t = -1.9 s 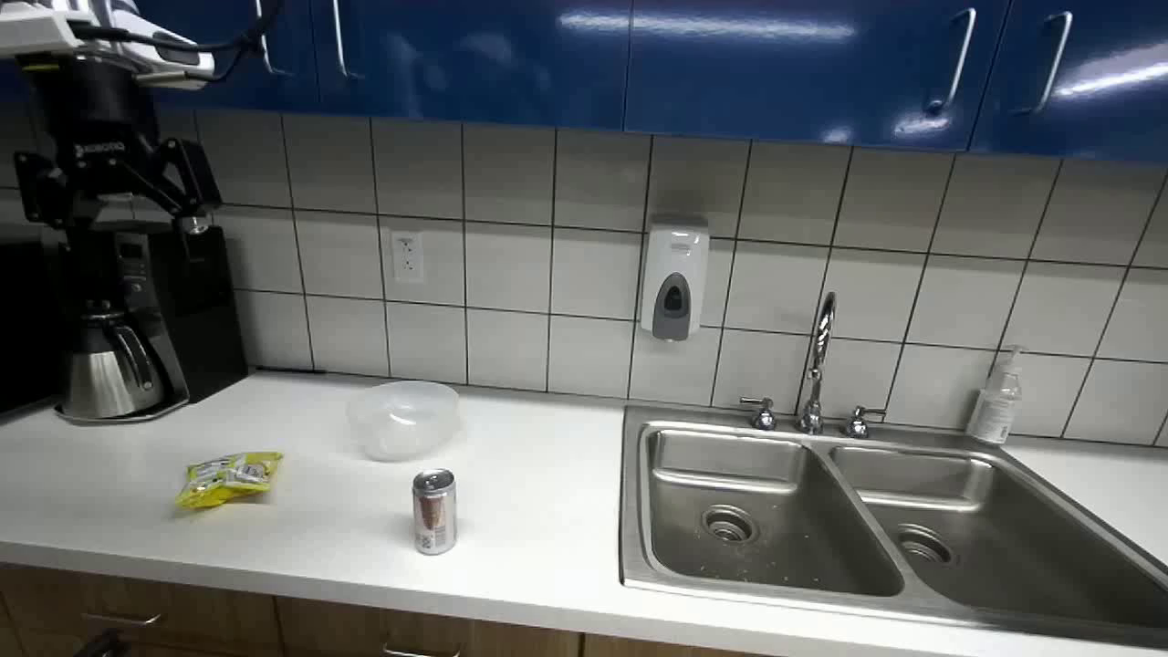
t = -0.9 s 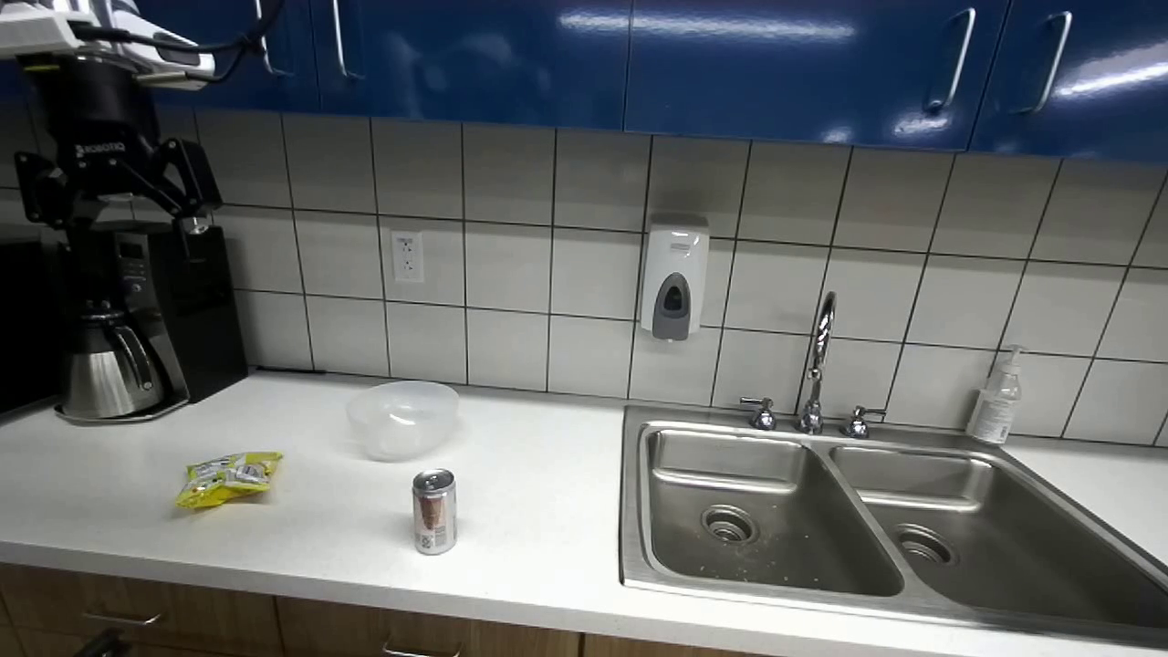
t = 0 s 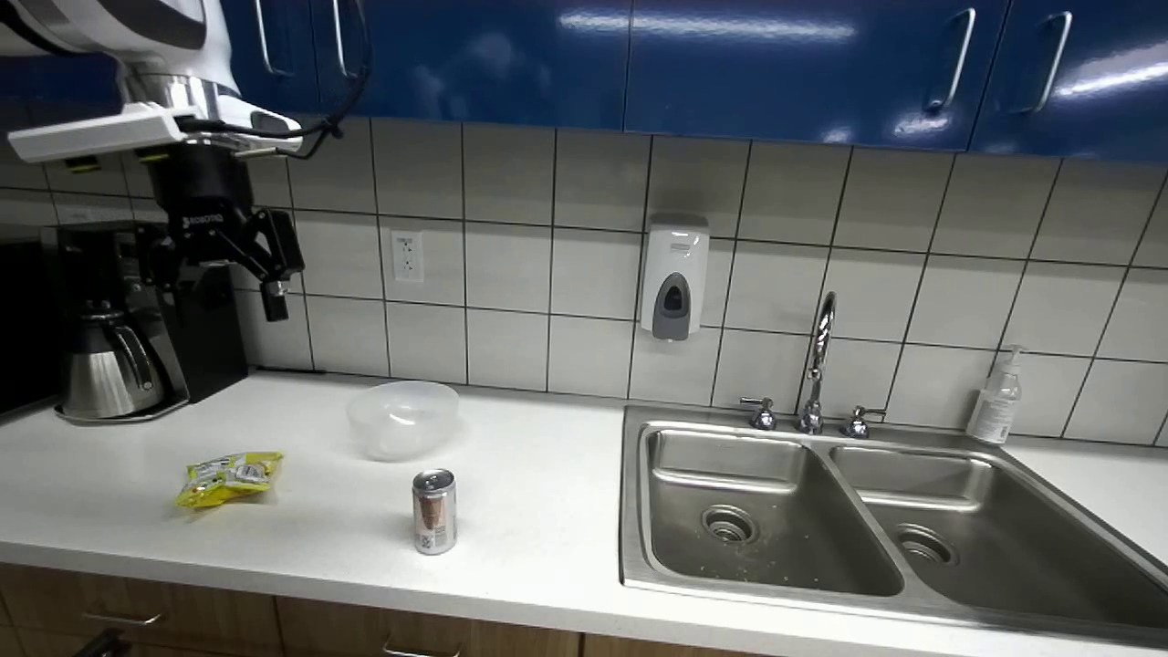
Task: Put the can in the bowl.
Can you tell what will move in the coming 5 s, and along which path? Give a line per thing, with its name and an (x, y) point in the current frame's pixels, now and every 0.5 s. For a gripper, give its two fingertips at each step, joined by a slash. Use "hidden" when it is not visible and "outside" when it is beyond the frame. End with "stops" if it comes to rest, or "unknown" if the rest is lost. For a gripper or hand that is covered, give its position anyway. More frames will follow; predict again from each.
gripper: (278, 319)/(197, 327) (342, 356)/(274, 356) (387, 385)/(325, 382) (423, 407)/(366, 401) (456, 431)/(403, 425) (471, 455)/(421, 449) (462, 468)/(413, 461) (462, 481)/(413, 473) (450, 495)/(399, 487) (448, 505)/(397, 496) (452, 510)/(401, 501)

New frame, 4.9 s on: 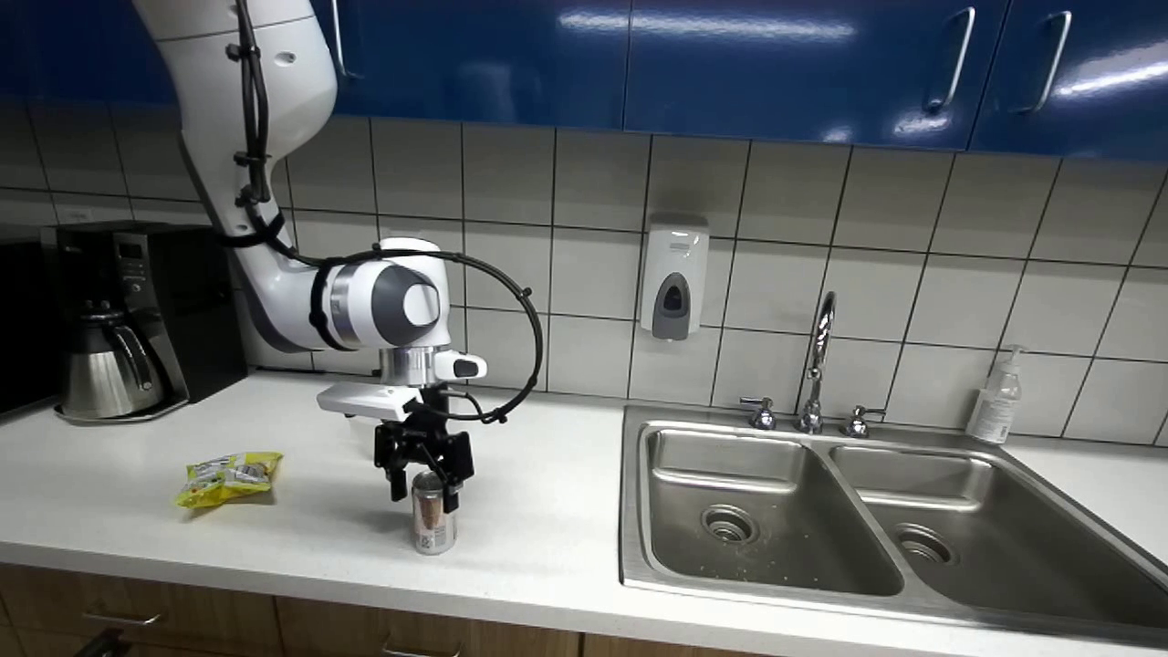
silver drink can: (434, 511) (433, 511) (433, 511) (433, 511) (435, 510) (443, 489) (454, 445) (441, 411) (429, 388) (420, 376) (415, 377)
gripper: (451, 510)/(401, 501) (458, 503)/(408, 494) (461, 499)/(411, 491) (461, 501)/(411, 492) (456, 505)/(422, 499) (464, 497)/(431, 491) (475, 441)/(443, 436) (459, 409)/(426, 406) (449, 380)/(416, 379) (438, 370)/(406, 370) (433, 369)/(401, 371)

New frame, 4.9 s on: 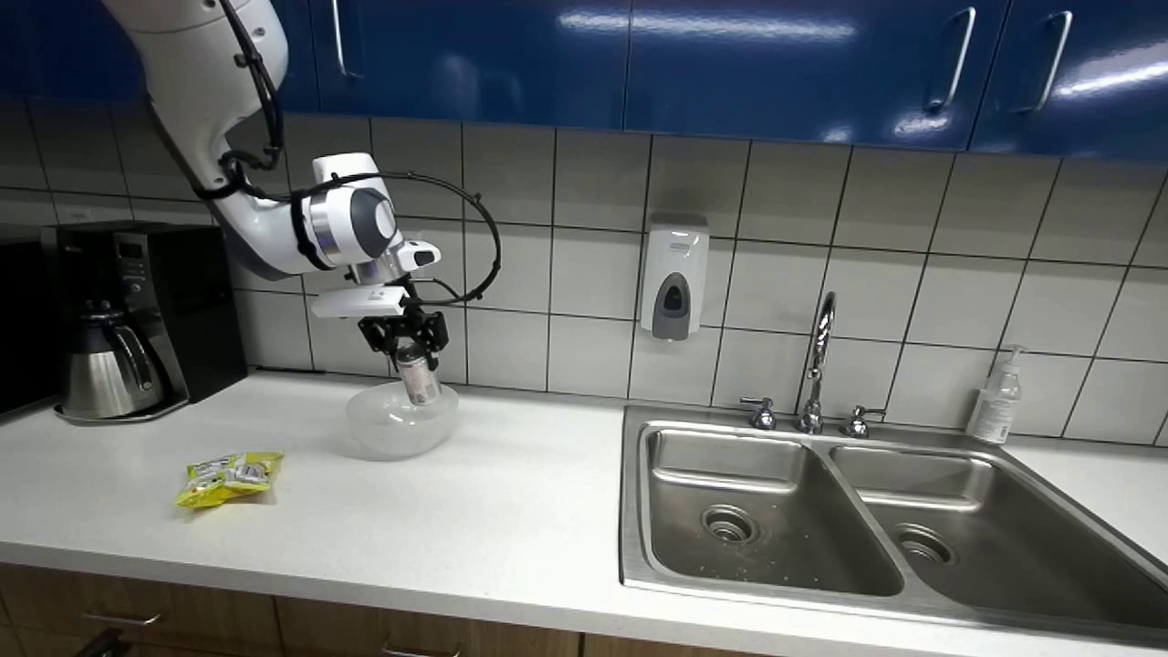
silver drink can: (416, 376) (411, 383) (412, 393) (413, 402) (414, 412) stops
gripper: (434, 368)/(403, 370) (427, 377)/(396, 379) (430, 390)/(400, 391) (429, 402)/(400, 403) (435, 406)/(401, 407) (444, 397)/(403, 399) (449, 399)/(408, 400) (438, 392)/(394, 392) (431, 406)/(386, 405) (421, 429)/(371, 427) (402, 449)/(345, 447)

